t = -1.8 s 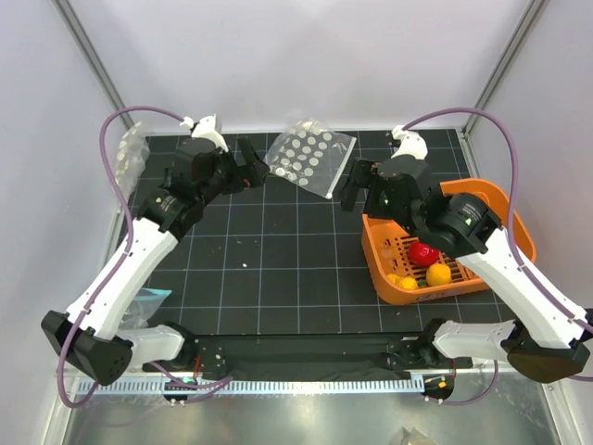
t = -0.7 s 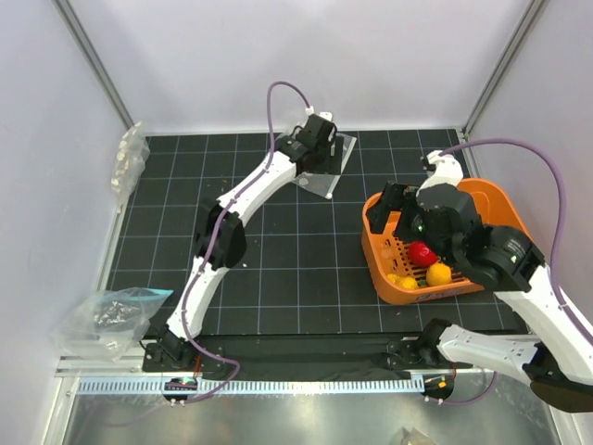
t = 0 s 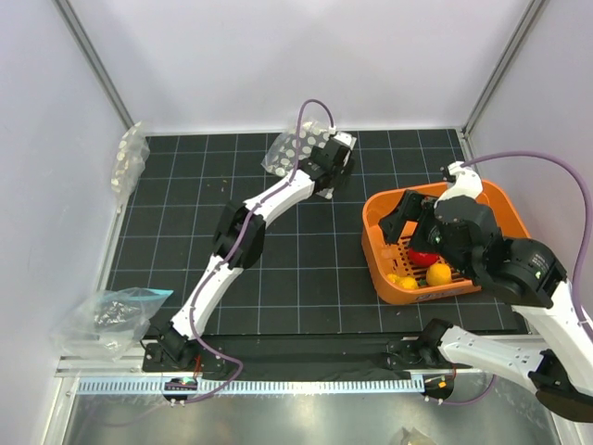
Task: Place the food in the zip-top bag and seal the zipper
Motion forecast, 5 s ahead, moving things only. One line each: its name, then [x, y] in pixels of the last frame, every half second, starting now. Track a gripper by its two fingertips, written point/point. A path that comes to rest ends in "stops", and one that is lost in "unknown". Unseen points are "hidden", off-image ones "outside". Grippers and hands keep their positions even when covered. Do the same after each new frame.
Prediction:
clear zip-top bag with white dots: [309, 158] [307, 158] [305, 160] [303, 164] [302, 184] [287, 199] [275, 208] [274, 210] [275, 213] [286, 208] [292, 205]
robot's left gripper: [317, 175]/[340, 183] [323, 183]/[335, 186] [330, 185]/[330, 185] [318, 184]/[318, 184] [302, 199]/[302, 199] [282, 217]/[282, 217] [277, 220]/[277, 220] [272, 220]/[272, 220] [269, 221]/[271, 221] [268, 197]/[293, 196] [275, 200]/[298, 200]
robot's right gripper: [381, 220]/[417, 226] [389, 224]/[424, 231] [388, 226]/[423, 233] [383, 229]/[418, 236] [356, 230]/[384, 235] [313, 218]/[336, 227] [297, 205]/[319, 215] [293, 205]/[314, 215] [297, 201]/[297, 201] [299, 193]/[299, 193] [299, 191]/[300, 191]

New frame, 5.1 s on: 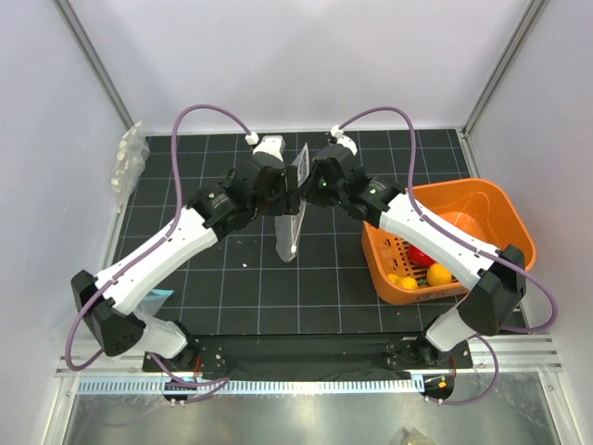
clear zip-top bag with white dots: [292, 205] [286, 207] [287, 211] [282, 210] [271, 217] [279, 229] [282, 234] [286, 234] [294, 232] [299, 232] [300, 231]
red pomegranate: [423, 252] [423, 252] [423, 252] [423, 252] [423, 252] [423, 252] [422, 253] [420, 253] [420, 230] [386, 212] [354, 211]
robot's left gripper: [276, 200]/[299, 200] [290, 190]/[290, 190] [270, 187]/[270, 187] [270, 193]/[270, 193] [268, 186]/[268, 186] [289, 213]/[289, 213] [296, 221]/[296, 221] [300, 221]/[300, 221] [306, 217]/[306, 217] [314, 218]/[314, 218] [316, 215]/[316, 215]
robot's right gripper: [300, 192]/[300, 192] [305, 194]/[305, 194] [316, 204]/[325, 207] [321, 202]/[347, 209] [383, 227]/[416, 240] [414, 251]/[449, 266] [408, 241]/[439, 257] [411, 244]/[435, 256] [411, 228]/[435, 241] [388, 195]/[410, 208] [333, 196]/[354, 205]

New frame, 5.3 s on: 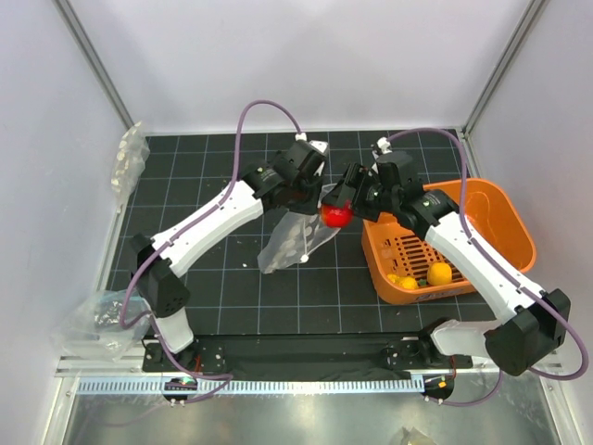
clear zip-top bag with white dots: [299, 231] [297, 226] [309, 221] [314, 216] [301, 213] [285, 210] [295, 214] [295, 214] [294, 214] stops
red pomegranate: [336, 214] [332, 222] [324, 219] [309, 242] [289, 245] [270, 240] [289, 247] [290, 248] [288, 250] [280, 250] [281, 248]
yellow pear: [403, 283] [403, 283] [403, 283] [403, 283] [403, 283] [403, 283] [403, 283] [391, 286] [375, 290] [353, 293] [355, 284]
round yellow-orange citrus fruit: [438, 274] [438, 274] [438, 274] [438, 274] [438, 274] [438, 274] [438, 274] [429, 278] [415, 284] [393, 289] [391, 285]
orange plastic basket: [446, 241] [446, 241] [446, 241] [446, 241] [446, 241] [446, 241] [446, 241] [436, 245] [422, 250] [402, 255] [401, 253]
robot's left gripper: [315, 210]/[315, 210] [321, 204]/[321, 204] [321, 197]/[321, 197] [317, 200]/[317, 200] [308, 196]/[308, 196] [285, 193]/[285, 193] [289, 199]/[289, 199] [292, 199]/[292, 199] [290, 197]/[290, 197] stops
robot's right gripper: [324, 202]/[346, 210] [320, 212]/[343, 219] [320, 206]/[349, 215] [344, 195]/[368, 204] [338, 200]/[362, 209] [390, 222]/[417, 234] [386, 259]/[419, 269] [375, 251]/[408, 259] [346, 273]/[378, 275] [337, 283]/[369, 283] [346, 297]/[367, 297]

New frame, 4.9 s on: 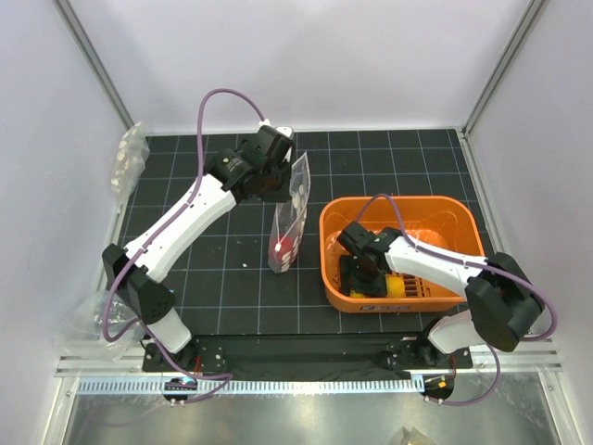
clear zip-top bag with white dots: [289, 214] [289, 213] [290, 210] [292, 213] [291, 229] [292, 228] [294, 222] [287, 220] [287, 221] [292, 223] [294, 220]
red pomegranate: [282, 248] [280, 246] [282, 244] [284, 247] [282, 263] [285, 262] [285, 250] [271, 246] [272, 247] [277, 250] [285, 252]
yellow pear: [357, 292] [355, 252] [356, 212] [350, 190] [342, 200] [326, 191] [316, 192] [313, 204] [306, 211] [298, 220] [289, 229]
robot's left gripper: [286, 197]/[286, 197] [285, 195]/[285, 195] [287, 189]/[287, 189] [285, 200]/[285, 200] [287, 214]/[287, 214] [292, 212]/[292, 212] [292, 198]/[292, 198] [290, 198]/[290, 198] [293, 199]/[293, 199] stops
robot's right gripper: [346, 300]/[368, 301] [344, 241]/[366, 244] [342, 211]/[366, 213] [341, 199]/[364, 202] [328, 204]/[348, 211] [308, 195]/[326, 203] [296, 188]/[314, 197] [303, 208]/[323, 216] [297, 211]/[318, 217] [293, 211]/[324, 220] [305, 210]/[323, 215]

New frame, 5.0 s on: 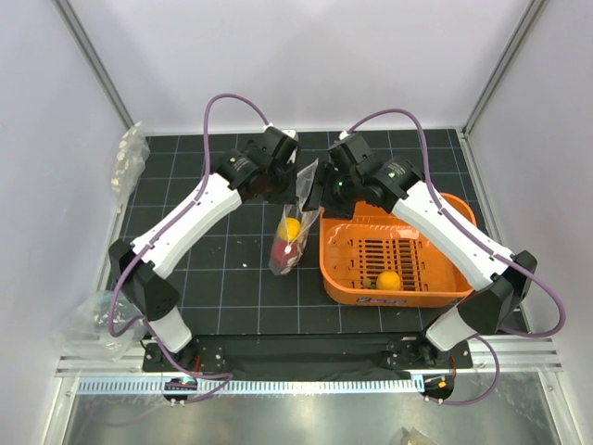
clear zip-top bag with white dots: [294, 221] [296, 216] [277, 217] [272, 213] [254, 210] [246, 212] [243, 213] stops
red pomegranate: [284, 252] [289, 253] [279, 250] [270, 248] [249, 247] [244, 249] [237, 249] stops
yellow pear: [289, 229] [287, 230] [272, 229] [267, 227] [245, 224] [240, 227] [234, 226] stops
round yellow-orange citrus fruit: [388, 282] [388, 282] [388, 282] [388, 282] [388, 282] [389, 282] [393, 278] [405, 258] [395, 235] hidden hidden
orange plastic basket: [400, 249] [400, 249] [400, 249] [400, 249] [400, 249] [401, 249] [405, 245] [415, 224] [408, 198] [403, 193] [390, 210]
robot's left gripper: [295, 201]/[295, 201] [284, 200]/[284, 200] [264, 198]/[264, 198] [261, 196]/[261, 196] [242, 196]/[242, 196] [234, 198]/[234, 198] stops
robot's right gripper: [304, 209]/[323, 216] [318, 207]/[321, 208] [346, 195]/[378, 207] [358, 199]/[390, 212] [315, 219]/[347, 223] [311, 221]/[338, 223] [327, 215]/[331, 215] [335, 200]/[339, 199] [330, 176]/[334, 176] [326, 186]/[329, 185] [306, 212]/[316, 208]

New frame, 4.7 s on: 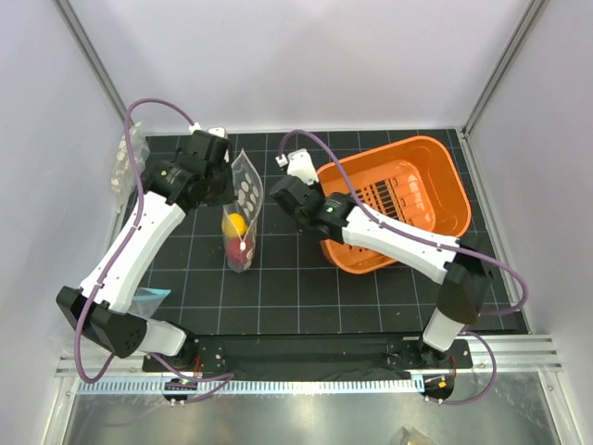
clear zip-top bag with white dots: [242, 211] [241, 211] [241, 211] [243, 210] [245, 208] [246, 207] [253, 208] [258, 211] [259, 217] [260, 220] [267, 221]
red pomegranate: [239, 249] [237, 249] [239, 248] [240, 248] [241, 245] [241, 244] [249, 245] [251, 247] [250, 251] [251, 253] [259, 255]
yellow pear: [234, 225] [233, 225] [234, 225] [236, 224] [238, 221] [239, 220] [246, 221] [249, 223] [250, 227] [252, 228] [257, 232]
round yellow-orange citrus fruit: hidden [387, 241] [383, 242] [377, 244] [374, 247] [373, 226] [351, 186] [297, 172] [267, 185] [266, 202] [272, 218]
orange plastic basket: [393, 204] [387, 215] stops
robot's left gripper: [230, 197]/[230, 197] [229, 197]/[229, 197] [229, 197]/[229, 197] [231, 196]/[231, 196] [232, 196]/[232, 196] [233, 192]/[233, 192] [242, 191]/[242, 191] [247, 193]/[247, 193] [252, 202]/[252, 202] [258, 199]/[258, 199] [262, 198]/[262, 198]
robot's right gripper: [313, 199]/[316, 198] [301, 217]/[320, 210] [322, 224]/[346, 218] [362, 239]/[397, 238] [355, 246]/[387, 247] [365, 248]/[384, 249] [356, 190]/[377, 190] [273, 188]/[292, 183] [258, 196]/[277, 193] [262, 216]/[282, 211] [263, 217]/[292, 210]

